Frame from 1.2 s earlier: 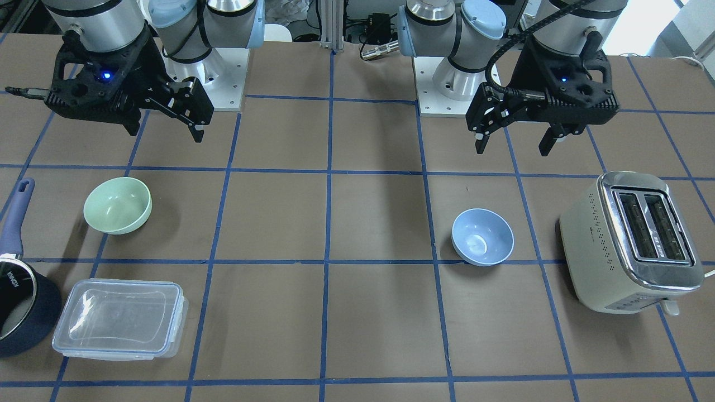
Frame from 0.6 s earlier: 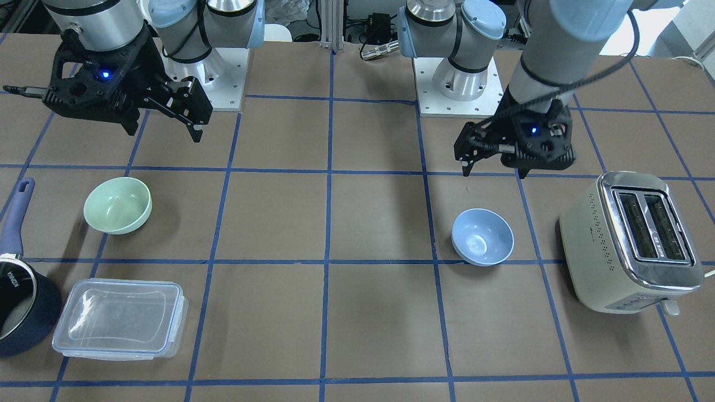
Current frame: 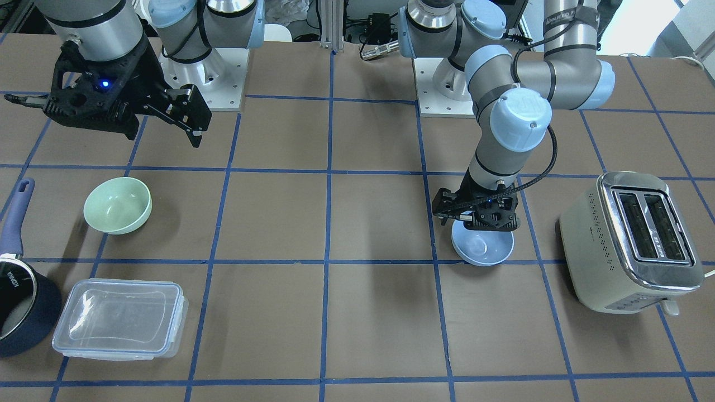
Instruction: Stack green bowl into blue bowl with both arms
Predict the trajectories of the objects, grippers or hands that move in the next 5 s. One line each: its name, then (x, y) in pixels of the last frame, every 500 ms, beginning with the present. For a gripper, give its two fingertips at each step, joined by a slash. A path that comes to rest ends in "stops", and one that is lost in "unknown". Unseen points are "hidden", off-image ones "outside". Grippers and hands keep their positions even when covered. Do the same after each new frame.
green bowl: (117, 205) (117, 205) (117, 205) (117, 205) (117, 205) (120, 205) (122, 204) (148, 207) (222, 219) (295, 230) (328, 237)
blue bowl: (483, 237) (477, 239) (471, 242) (420, 242) (357, 242) (341, 244) (334, 246) stops
robot's left gripper: (485, 223)/(444, 222) (476, 237)/(441, 236) (452, 243)/(448, 243) (370, 244)/(368, 244) (318, 246)/(316, 246) (309, 246)/(306, 247) (315, 253)/(291, 255) (448, 238)/(394, 237) (526, 181)/(469, 175) stops
robot's right gripper: (196, 142)/(137, 135) (198, 146)/(141, 139) (165, 163)/(112, 163) (117, 179)/(69, 180) (104, 192)/(60, 195) (111, 200)/(78, 202) (96, 202)/(93, 202) (110, 209)/(108, 209) (198, 213)/(196, 213) (284, 220)/(282, 220) (302, 230)/(299, 230)

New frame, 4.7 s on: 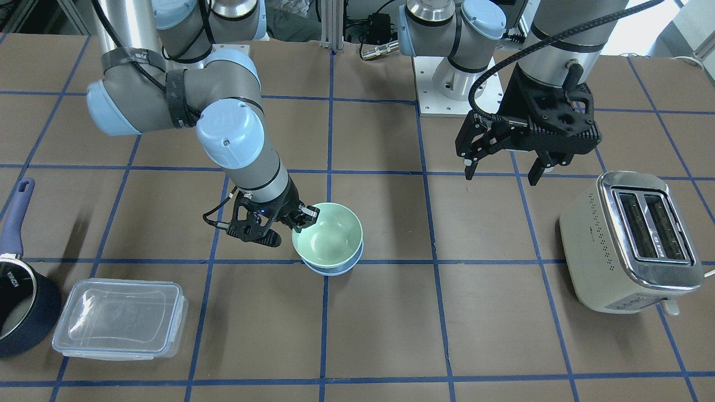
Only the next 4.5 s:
robot's left gripper: (528, 181)/(470, 176) (527, 183)/(470, 178) (522, 182)/(466, 177) (521, 181)/(465, 176) (521, 180)/(465, 175) (523, 170)/(467, 166) (525, 163)/(468, 159) stops
robot's right gripper: (298, 227)/(296, 226) (304, 232)/(297, 230) (296, 231)/(264, 224) (217, 182)/(163, 177) (156, 127)/(96, 126) (169, 120)/(112, 117) (179, 135)/(120, 137) stops

